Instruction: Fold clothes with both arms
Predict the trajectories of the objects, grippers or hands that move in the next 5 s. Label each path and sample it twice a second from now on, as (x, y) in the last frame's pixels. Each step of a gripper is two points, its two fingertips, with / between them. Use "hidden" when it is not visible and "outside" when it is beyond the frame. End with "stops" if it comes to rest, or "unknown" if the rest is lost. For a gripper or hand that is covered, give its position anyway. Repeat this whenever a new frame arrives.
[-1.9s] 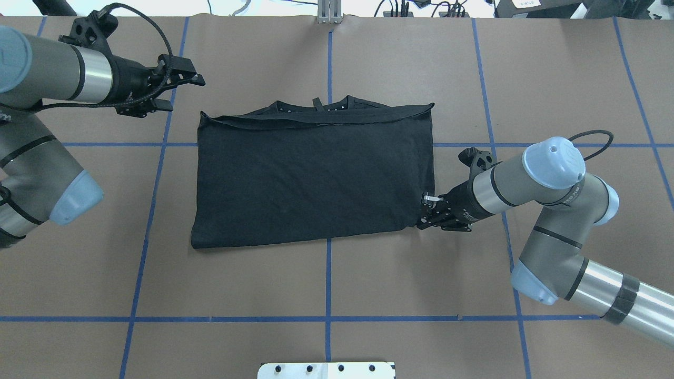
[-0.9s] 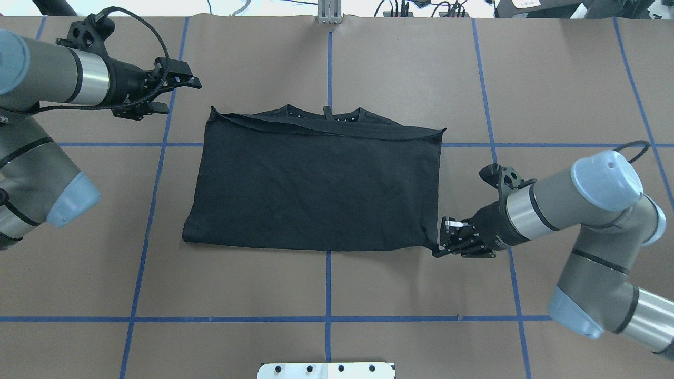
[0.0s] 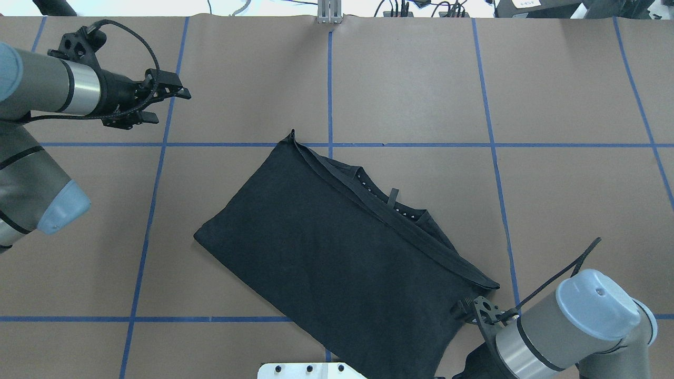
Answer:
black T-shirt: (345, 259) (345, 259) (345, 259) (345, 259) (345, 259) (345, 259) (345, 259) (338, 252) (331, 237) (330, 217) (328, 205)
robot's left gripper: (159, 118)/(188, 96) (158, 139)/(188, 118) (175, 199)/(205, 177) (186, 234)/(216, 213) (186, 245)/(217, 225) (193, 248)/(216, 233) (206, 243)/(207, 243) (196, 218)/(196, 218) (209, 164)/(209, 164) (236, 122)/(237, 122) (259, 86)/(259, 86)
robot's right gripper: outside (413, 322)/(448, 331) (408, 232)/(441, 248) (406, 214)/(438, 231) (405, 212)/(437, 230) (406, 212)/(438, 229) (407, 210)/(439, 228) (408, 207)/(440, 225) (410, 204)/(441, 222) (411, 200)/(443, 219) (413, 196)/(444, 215)

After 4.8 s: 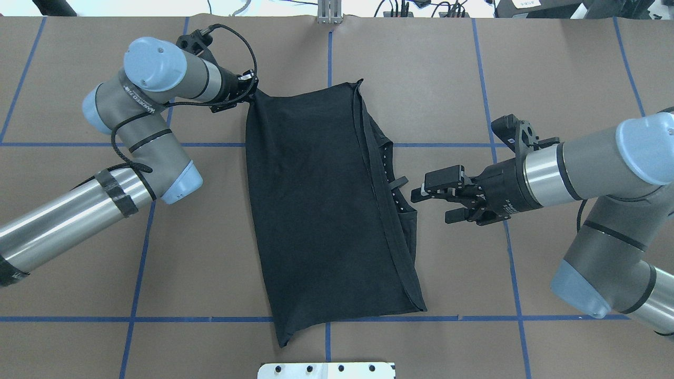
black T-shirt: (330, 207) (327, 202) (324, 196) (321, 191) stops
robot's left gripper: (250, 99)/(251, 99) (264, 76)/(264, 76) (263, 72)/(265, 71) (234, 66)/(258, 53) (198, 68)/(227, 55) (185, 72)/(215, 60) stops
robot's right gripper: (412, 198)/(443, 217) (413, 195)/(444, 215) (412, 195)/(444, 214) (402, 200)/(434, 213) (371, 228)/(408, 230) (361, 271)/(400, 262) (364, 283)/(403, 270) (375, 286)/(412, 271) (377, 292)/(415, 277) stops

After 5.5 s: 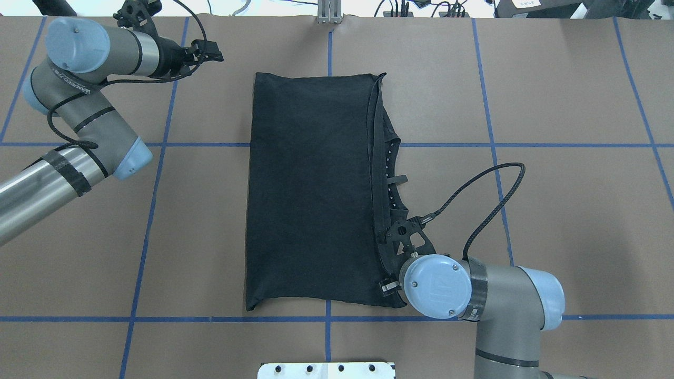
robot's right gripper: (392, 280)/(429, 265) (415, 269)/(453, 254) (394, 253)/(433, 238) (376, 245)/(414, 231) (382, 247)/(419, 233) (387, 246)/(423, 232) (399, 241)/(436, 228) (414, 233)/(451, 220) (403, 211)/(441, 199) (369, 189)/(406, 177) (370, 193)/(406, 181)

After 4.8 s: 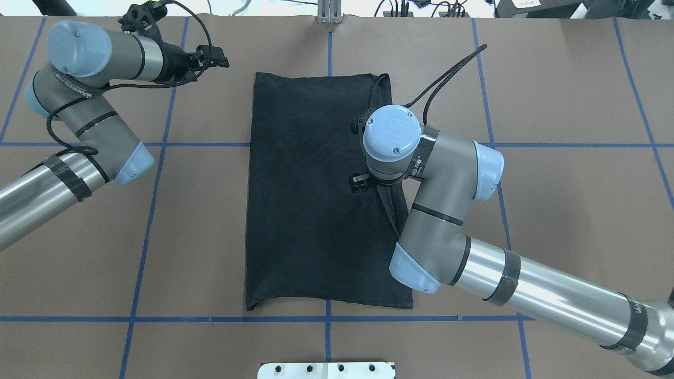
robot's right gripper: (367, 189)/(404, 177) (374, 199)/(410, 187) (384, 206)/(419, 194) (392, 204)/(427, 192) (400, 201)/(436, 189) (404, 197)/(440, 185) (395, 174)/(432, 163) (385, 155)/(421, 146) (379, 149)/(413, 140) (383, 143)/(417, 134) (397, 137)/(431, 128)

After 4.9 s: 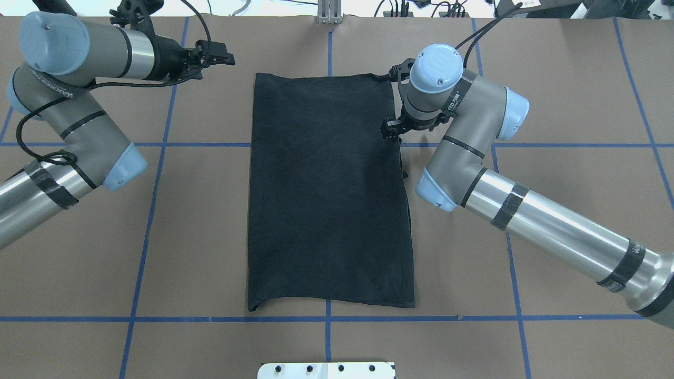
robot's left gripper: (202, 74)/(232, 61) (202, 72)/(233, 59) (203, 103)/(233, 86) (227, 195)/(255, 172) (243, 276)/(271, 252) (242, 306)/(270, 282) (242, 312)/(271, 289) (243, 313)/(270, 290) (246, 312)/(271, 292) stops
robot's right gripper: (394, 138)/(428, 129) (403, 128)/(437, 121) (406, 128)/(442, 124) (419, 161)/(458, 164) (406, 206)/(447, 213) (406, 230)/(448, 236) stops

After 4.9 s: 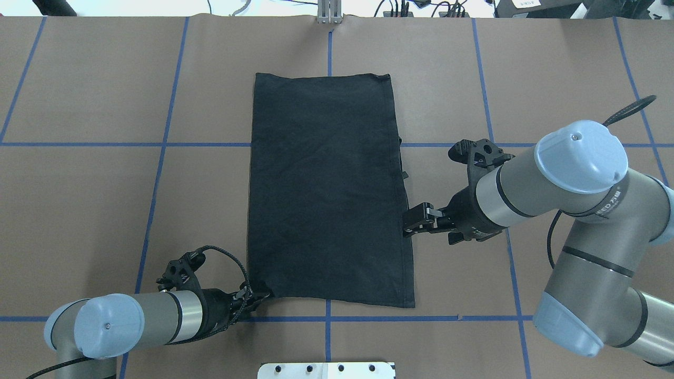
robot's left gripper: (249, 312)/(272, 294) (255, 309)/(273, 296) (266, 302)/(266, 301) stops
robot's right gripper: (405, 233)/(447, 240) (406, 234)/(448, 240) (406, 234)/(448, 240) (395, 244)/(436, 256) (383, 271)/(424, 282) (386, 281)/(426, 291) (376, 280)/(415, 289) (374, 281)/(413, 290) (377, 283)/(416, 292) (377, 284)/(415, 293) (382, 285)/(406, 291)

